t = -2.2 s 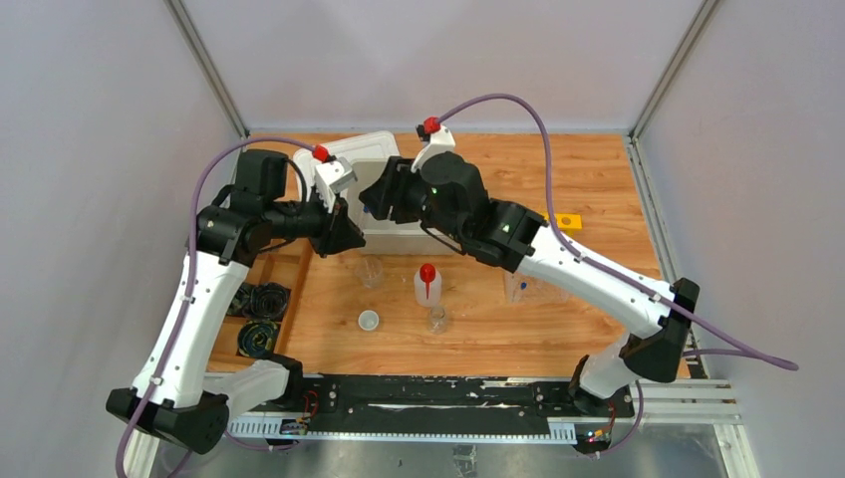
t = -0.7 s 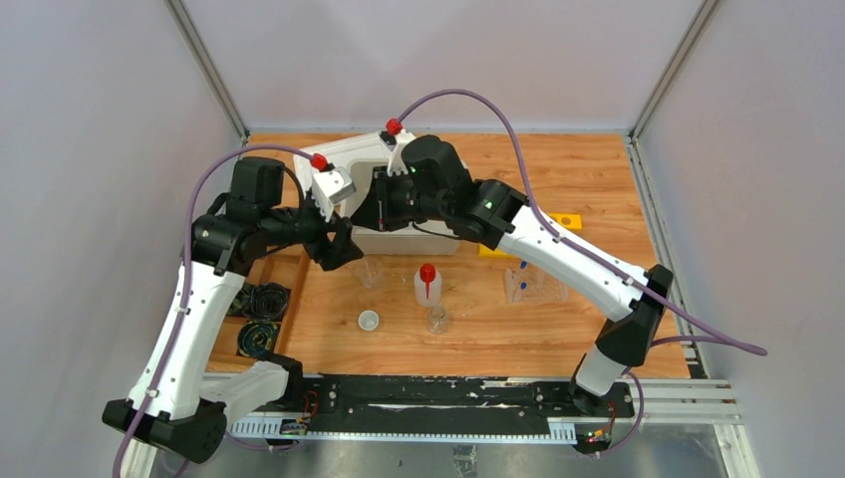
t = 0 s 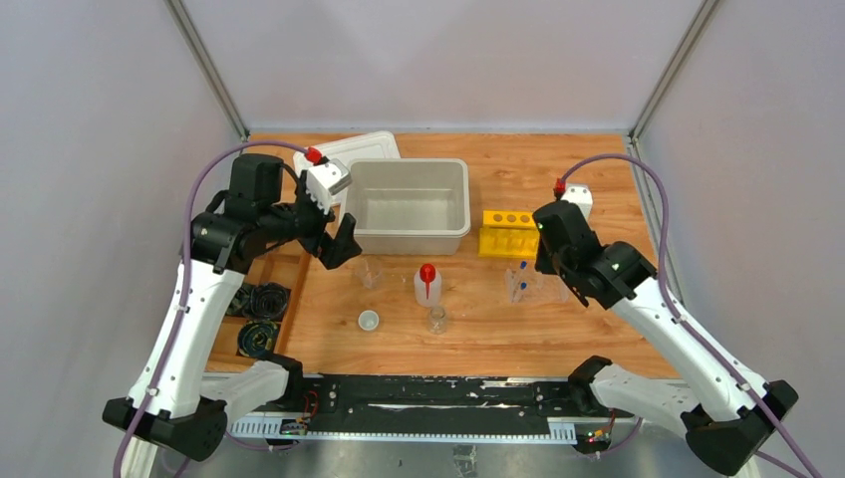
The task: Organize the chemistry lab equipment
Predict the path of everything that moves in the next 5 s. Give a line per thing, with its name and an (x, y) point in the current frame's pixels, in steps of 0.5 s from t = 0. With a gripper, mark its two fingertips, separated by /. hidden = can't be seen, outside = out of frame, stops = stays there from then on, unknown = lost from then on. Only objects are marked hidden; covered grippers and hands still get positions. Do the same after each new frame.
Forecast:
wash bottle with red cap: (428, 285) (428, 285) (428, 285) (428, 285) (428, 285) (428, 285) (428, 285) (428, 285) (427, 283) (425, 253) (410, 201)
robot's right gripper: (544, 253)/(545, 253) (557, 279)/(558, 279) (550, 277)/(551, 277) (549, 279)/(550, 279) (549, 284)/(550, 284) (537, 274)/(561, 282) (513, 235)/(531, 239) (409, 266)/(438, 255) (418, 277)/(437, 268) (420, 247)/(432, 242) (410, 179)/(421, 178)

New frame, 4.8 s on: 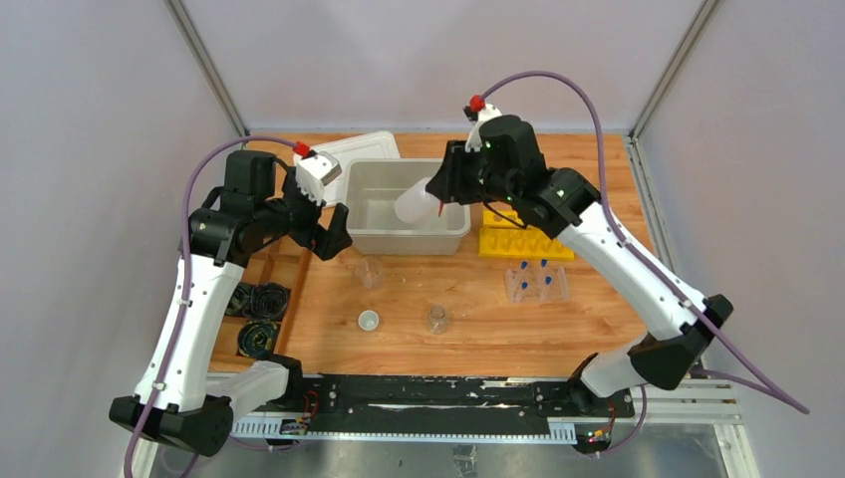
wash bottle with red cap: (421, 199) (388, 203) (396, 209) (416, 214) (425, 217) (425, 217) (425, 217) (425, 217) (425, 217) (421, 215) (410, 209)
robot's left gripper: (321, 214)/(352, 240) (320, 214)/(351, 240) (321, 215)/(351, 242) (321, 215)/(351, 242) (305, 211)/(339, 230) (278, 205)/(316, 219) (267, 208)/(305, 220) (275, 210)/(310, 224) (306, 236)/(332, 260) (323, 271)/(339, 302) (343, 280)/(354, 313)
robot's right gripper: (428, 188)/(440, 187) (393, 189)/(403, 189) (398, 194)/(414, 193) (418, 169)/(446, 162) (371, 242)/(391, 228) (359, 287)/(370, 273) (363, 284)/(367, 278) (361, 261)/(361, 261) (414, 182)/(414, 182) (426, 213)/(426, 213) (428, 226)/(429, 225)

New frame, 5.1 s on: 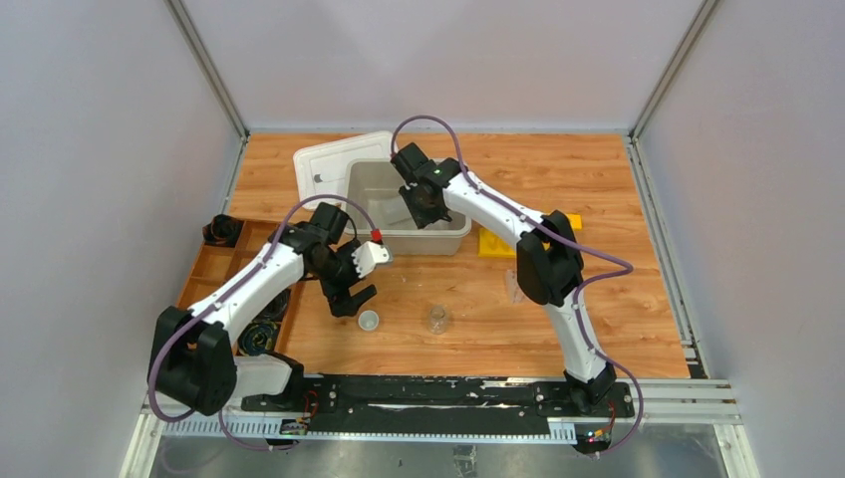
small white cup: (368, 320) (368, 319) (366, 318) (365, 291) (368, 225) (377, 204) stops
small glass flask: (437, 318) (437, 318) (437, 318) (437, 318) (437, 318) (438, 316) (443, 306) (439, 273) (414, 212) (393, 222) (388, 224)
robot's left gripper: (346, 282)/(356, 314) (365, 289)/(370, 313) (367, 309)/(368, 312) (366, 291)/(366, 291) (366, 206)/(366, 207) (376, 196)/(376, 197) (376, 190)/(376, 191) (368, 175)/(387, 195) (295, 124)/(334, 144) (280, 170)/(313, 189) (301, 189)/(320, 203)
robot's right gripper: (423, 226)/(432, 221) (425, 200)/(441, 194) (455, 263)/(465, 259) (437, 303)/(446, 298) (441, 311)/(446, 309) (439, 311)/(439, 311) (451, 296)/(451, 296) (456, 265)/(456, 265) (417, 198)/(417, 198) (393, 221)/(393, 221) (387, 225)/(399, 224)

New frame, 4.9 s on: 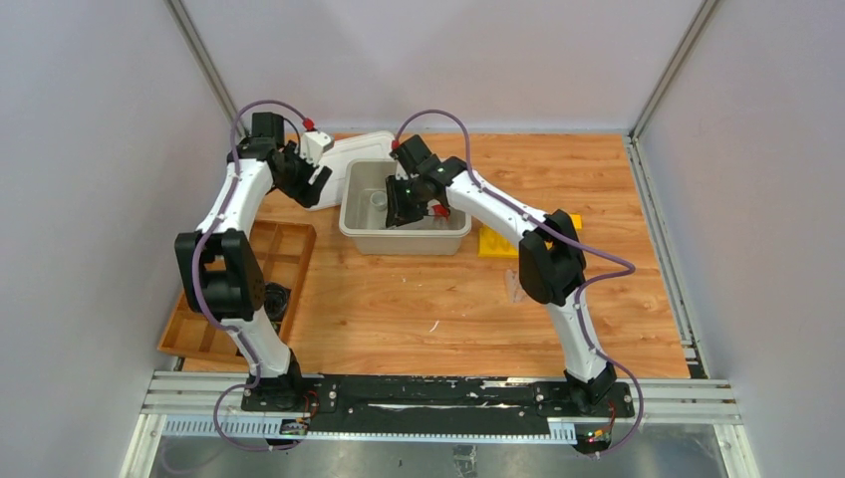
white bin lid: (347, 169) (347, 169) (347, 169) (347, 169) (347, 169) (345, 167) (338, 163) (334, 153) (359, 135) (375, 169) (376, 177)
robot's left gripper: (296, 185)/(318, 201) (322, 191)/(330, 199) (328, 198)/(334, 205) (319, 195)/(329, 207) (315, 202)/(323, 212) (313, 206)/(317, 211) (312, 208)/(312, 208) (302, 186)/(303, 186) (317, 179)/(317, 179) (327, 220)/(327, 221) (326, 231)/(326, 231)
robot's right gripper: (387, 225)/(395, 225) (402, 210)/(420, 207) (421, 207)/(438, 204) (426, 212)/(442, 210) (428, 215)/(442, 212) (429, 215)/(442, 212) (430, 217)/(442, 215) (435, 212)/(446, 210) (430, 207)/(456, 175) (418, 229)/(424, 190) (392, 216)/(390, 201)

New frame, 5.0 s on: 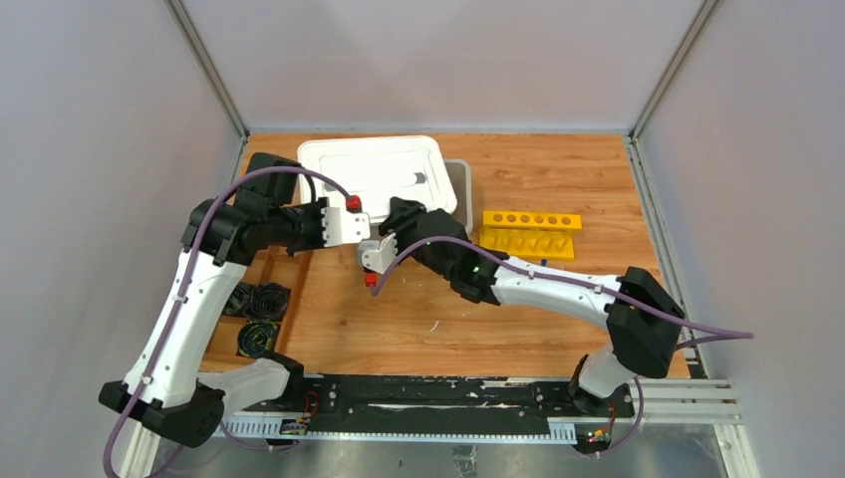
white bin lid: (376, 177) (374, 173) (404, 140) (434, 106) (411, 159) (407, 184) (408, 193) stops
robot's left gripper: (325, 231)/(325, 231) (319, 179)/(331, 230) (240, 105)/(302, 141) (258, 103)/(314, 135) (294, 140)/(334, 176) (315, 168)/(344, 205) (329, 180)/(353, 216) (335, 147)/(360, 175) (339, 133)/(365, 155) (333, 138)/(358, 157) (331, 145)/(356, 165)
robot's right gripper: (391, 213)/(390, 201) (387, 192)/(387, 189) (421, 166)/(423, 162) (448, 129)/(452, 126) (421, 171)/(424, 172) (422, 180)/(425, 182) (431, 176)/(459, 182) (465, 195)/(491, 197) (457, 220)/(480, 227) (456, 219)/(473, 225) (462, 217)/(473, 221)

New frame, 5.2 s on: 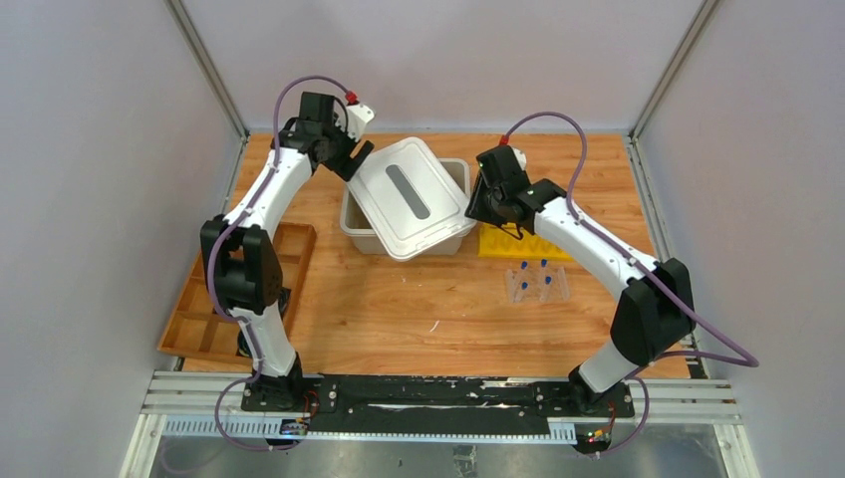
robot's left gripper: (329, 149)/(354, 170) (321, 162)/(347, 184) (322, 152)/(348, 174) (326, 163)/(349, 184) (329, 176)/(348, 195) (329, 178)/(349, 194) (322, 170)/(340, 184) (326, 181)/(343, 195) (331, 191)/(347, 204) (340, 202)/(351, 212) (339, 191)/(348, 199)
robot's right gripper: (468, 212)/(479, 215) (469, 195)/(477, 196) (468, 188)/(475, 188) (464, 184)/(474, 181) (461, 168)/(481, 165) (468, 196)/(485, 199) (458, 201)/(477, 204) (461, 193)/(473, 194) (466, 184)/(478, 185) (471, 176)/(482, 177) (472, 174)/(487, 175)

